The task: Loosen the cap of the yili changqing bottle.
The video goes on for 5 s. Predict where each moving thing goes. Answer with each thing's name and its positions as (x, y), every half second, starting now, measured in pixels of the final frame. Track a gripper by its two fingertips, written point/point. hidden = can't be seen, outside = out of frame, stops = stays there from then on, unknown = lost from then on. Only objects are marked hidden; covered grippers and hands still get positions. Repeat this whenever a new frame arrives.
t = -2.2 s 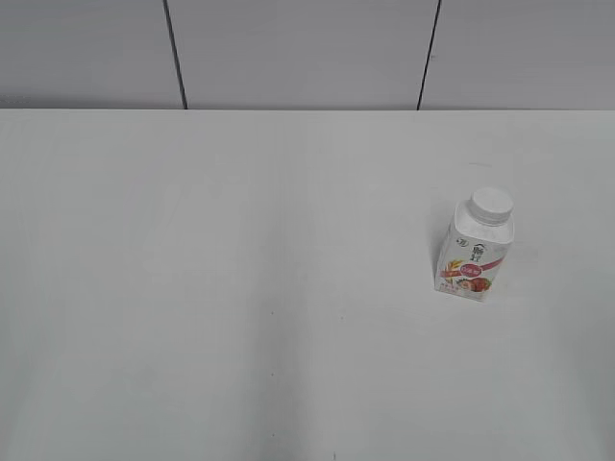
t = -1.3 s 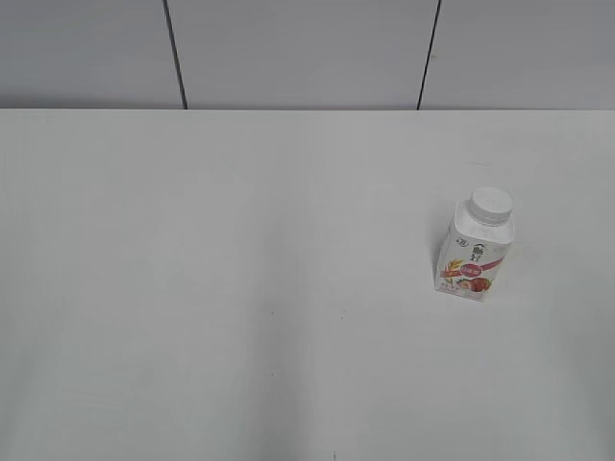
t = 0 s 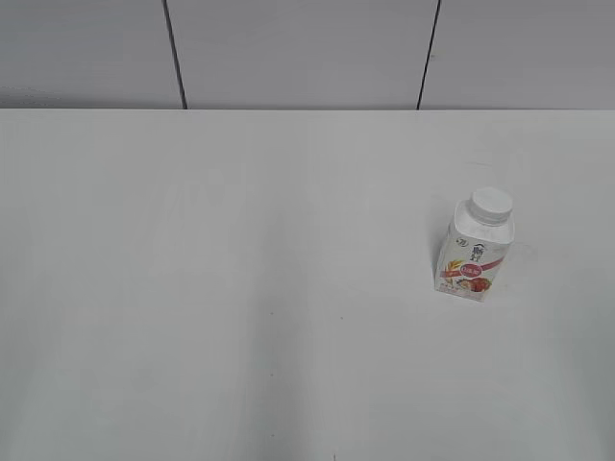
robot's left gripper: outside outside outside outside outside (30, 127)/(68, 136) (136, 114)/(160, 124) (233, 125)/(248, 142) (328, 145)/(342, 170) (396, 163)/(411, 192) (443, 190)/(458, 223)

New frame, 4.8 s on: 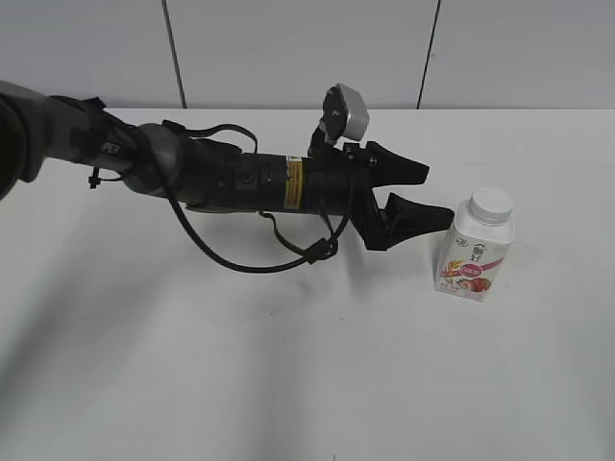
robot's left gripper: (432, 184)/(447, 215) (451, 199)/(466, 233) (464, 216)/(478, 251) (466, 211)/(483, 245) (471, 217)/(484, 244) stops
robot's right gripper: outside outside outside outside outside outside outside outside (526, 161)/(567, 157) (482, 186)/(522, 183) (470, 202)/(517, 199)

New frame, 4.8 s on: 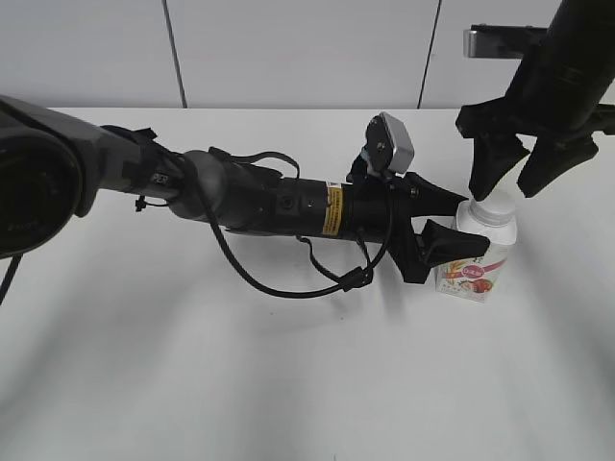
robot's right gripper: (478, 192)/(521, 189) (466, 200)/(512, 197) (477, 207)/(511, 204) (485, 214)/(505, 198) (492, 215)/(492, 192) (471, 183)/(494, 157) (462, 192)/(512, 188) (468, 213)/(521, 211) (474, 205)/(522, 202) (469, 209)/(513, 208) (476, 210)/(510, 207)

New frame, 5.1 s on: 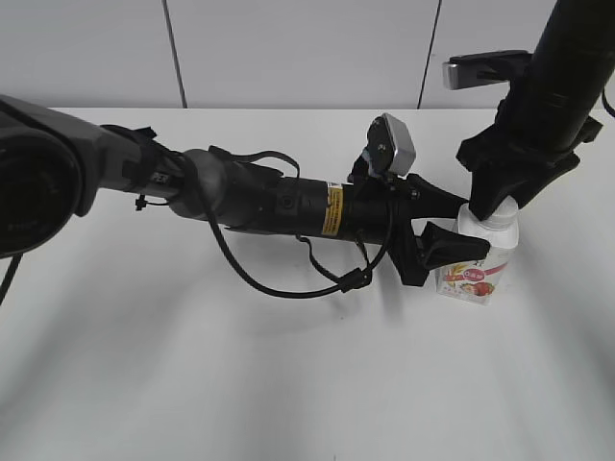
white yogurt bottle: (478, 254) (478, 254) (478, 254) (478, 254) (478, 254) (478, 254) (478, 254) (478, 254) (474, 250) (468, 245) (429, 218)
white bottle cap: (496, 207) (496, 207) (496, 207) (496, 207) (496, 207) (496, 207) (497, 206) (496, 206) (501, 186) (509, 155) (567, 156)
robot's left gripper: (474, 221)/(486, 249) (474, 221)/(486, 250) (474, 221)/(485, 250) (474, 221)/(485, 249) (473, 221)/(485, 249) (473, 221)/(485, 249) (473, 221)/(485, 249) (473, 221)/(485, 249) (474, 222)/(485, 250) (471, 220)/(482, 248) (421, 190)/(432, 214)
robot's right gripper: (478, 213)/(508, 205) (496, 222)/(492, 197) (491, 215)/(492, 183) (474, 175)/(519, 164) (478, 175)/(532, 174) (470, 203)/(523, 205) (469, 210)/(513, 211) (479, 215)/(507, 205) (493, 217)/(484, 190) (487, 157)/(496, 134) (546, 145)/(576, 137)

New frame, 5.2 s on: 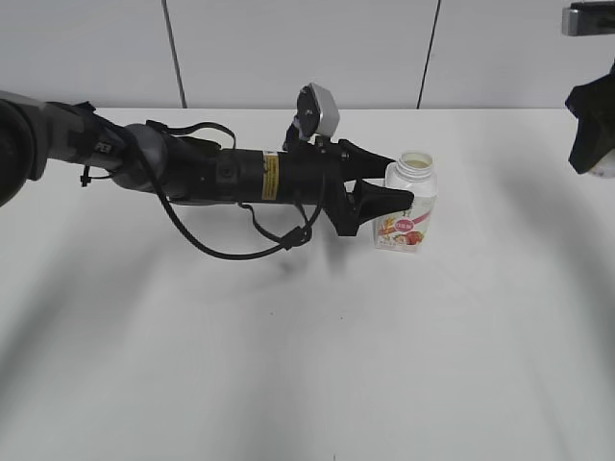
white yogurt bottle: (406, 203) (390, 194) stops
white bottle cap: (601, 164) (565, 238) (553, 251) (541, 264) stops
robot's left gripper: (399, 177)/(410, 199) (384, 169)/(394, 190) (385, 170)/(395, 191) (382, 174)/(394, 204) (324, 163)/(329, 193) (246, 55)/(264, 83) outside outside/(27, 75) outside/(18, 132) outside outside
robot's right gripper: (581, 167)/(613, 162) (548, 237)/(580, 235) (530, 258)/(561, 257) (523, 260)/(568, 259) (531, 235)/(578, 233) (543, 163)/(592, 160) (561, 118)/(611, 113) (563, 119)/(613, 114) (592, 98)/outside outside outside

